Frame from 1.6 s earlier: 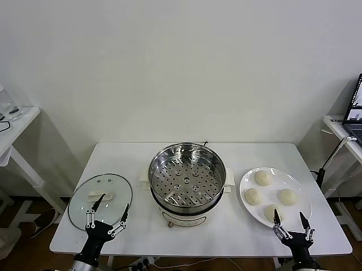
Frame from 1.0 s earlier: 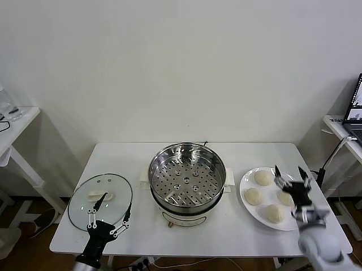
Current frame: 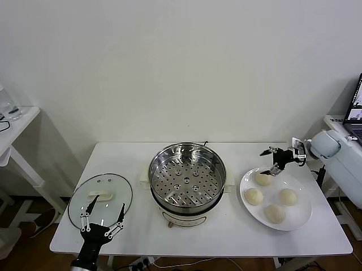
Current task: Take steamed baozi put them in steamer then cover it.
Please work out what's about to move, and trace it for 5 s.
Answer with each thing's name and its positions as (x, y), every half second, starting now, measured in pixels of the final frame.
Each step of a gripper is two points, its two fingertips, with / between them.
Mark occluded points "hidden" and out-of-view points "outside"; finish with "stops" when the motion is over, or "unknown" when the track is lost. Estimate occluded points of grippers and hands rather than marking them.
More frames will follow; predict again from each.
white baozi: (263, 178) (263, 178) (258, 172) (247, 158) (235, 144) (214, 150) (193, 157) (187, 162) stops
robot's left gripper: (97, 195)/(124, 204) (94, 196)/(122, 204) (93, 195)/(121, 203) (94, 194)/(121, 202) (94, 194)/(122, 202) (92, 192)/(120, 200) (91, 192)/(119, 199) (88, 191)/(117, 198) (89, 190)/(118, 197) (92, 188)/(121, 195) (90, 191)/(118, 198)
robot's right gripper: (266, 161)/(268, 179) (268, 168)/(272, 185) (265, 171)/(269, 186) (260, 161)/(265, 176) (220, 133)/(234, 145) (191, 142)/(209, 148) (183, 156)/(200, 159) (178, 161)/(198, 164) (191, 147)/(211, 156) (238, 150)/(250, 167) (253, 176)/(261, 195)

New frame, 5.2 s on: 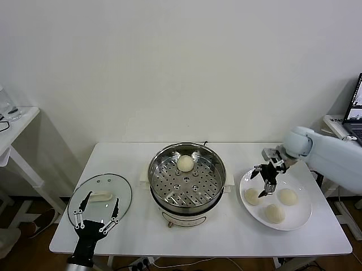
white baozi: (253, 196) (253, 195) (253, 194) (232, 183) (205, 170) (183, 167) (171, 177) (168, 181) stops
robot's left gripper: (90, 192)/(118, 199) (88, 192)/(116, 199) (85, 191)/(114, 197) (87, 187)/(116, 194) (89, 183)/(119, 189) (89, 179)/(119, 186) (87, 180)/(117, 186) (87, 180)/(117, 187) (90, 180)/(120, 187) (89, 183)/(118, 189) (86, 185)/(116, 191)
robot's right gripper: (254, 182)/(261, 201) (254, 188)/(260, 205) (255, 186)/(260, 201) (243, 150)/(249, 164) (202, 148)/(210, 162) (179, 163)/(187, 177) (169, 171)/(177, 186) (166, 169)/(175, 187) (210, 150)/(221, 169) (264, 178)/(276, 197) (274, 200)/(286, 220)

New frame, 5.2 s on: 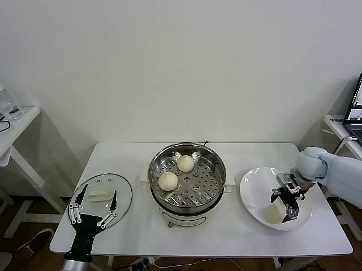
white baozi: (274, 213) (275, 212) (263, 201) (229, 177) (206, 167) (200, 179) (194, 191) (191, 196) stops
robot's right gripper: (274, 204)/(285, 224) (274, 206)/(282, 223) (267, 190)/(276, 205) (223, 152)/(238, 164) (190, 175)/(209, 178) (185, 193)/(204, 193) (182, 197)/(205, 194) (194, 164)/(216, 173) (260, 141)/(271, 160) (290, 169)/(298, 189) (289, 185)/(296, 204)

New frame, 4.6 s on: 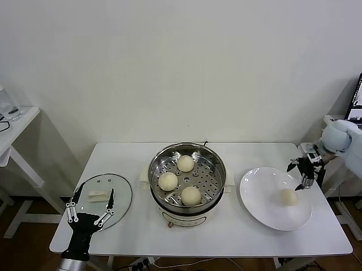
white baozi: (288, 197) (284, 190) (280, 182) (275, 174) (239, 166) (209, 162) (206, 172) (207, 176) stops
robot's left gripper: (82, 183)/(113, 189) (82, 184)/(112, 190) (81, 184)/(112, 190) (83, 183)/(113, 189) (85, 182)/(115, 188) (84, 182)/(114, 188) (82, 181)/(112, 187) (81, 181)/(111, 187) (79, 178)/(109, 184) (79, 174)/(107, 181) (82, 177)/(103, 188)
robot's right gripper: (291, 174)/(298, 193) (288, 186)/(295, 205) (288, 189)/(293, 204) (271, 165)/(278, 180) (226, 147)/(235, 162) (205, 157)/(215, 171) (204, 166)/(215, 180) (202, 165)/(216, 181) (177, 147)/(187, 168) (196, 87)/(182, 109) (262, 112)/(239, 121)

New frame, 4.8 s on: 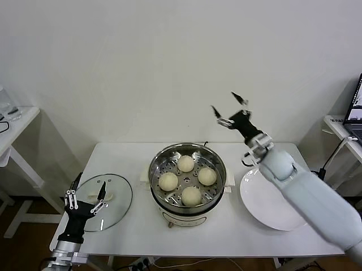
glass lid with white handle: (100, 202) (100, 202) (100, 202) (100, 202) (100, 202) (100, 202) (93, 196) (74, 167) (125, 166) (168, 165) (180, 170)
robot's left gripper: (80, 173)/(105, 182) (87, 187)/(100, 199) (91, 190)/(99, 202) (93, 184)/(99, 195) (96, 179)/(101, 190) (97, 183)/(99, 187) (92, 179)/(93, 181) (69, 149)/(70, 150) (123, 135)/(125, 137) (164, 143)/(165, 145) (184, 150)/(184, 152)
robot's right gripper: (239, 95)/(218, 108) (284, 142)/(261, 146) (294, 166)/(270, 168) (295, 172)/(271, 174) (295, 175)/(272, 176) (297, 172)/(273, 174) (296, 173)/(272, 174) (296, 173)/(272, 174) (298, 175)/(274, 175) (296, 176)/(272, 176) (292, 177)/(269, 178)

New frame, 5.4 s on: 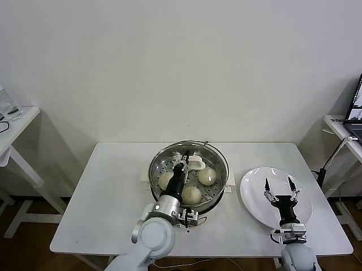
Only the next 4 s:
robot's left gripper: (188, 150)/(188, 152) (190, 151)/(190, 154) (188, 152)/(188, 154) (187, 152)/(187, 154) (184, 150)/(185, 156) (180, 151)/(182, 167) (144, 150)/(160, 167) (101, 164)/(126, 172) (87, 174)/(112, 180)
robot's right gripper: (291, 178)/(268, 179) (290, 178)/(267, 179) (290, 178)/(267, 179) (290, 177)/(267, 178) (290, 177)/(267, 178) (290, 175)/(267, 176) (289, 179)/(266, 179) (289, 184)/(267, 182) (289, 189)/(266, 187)

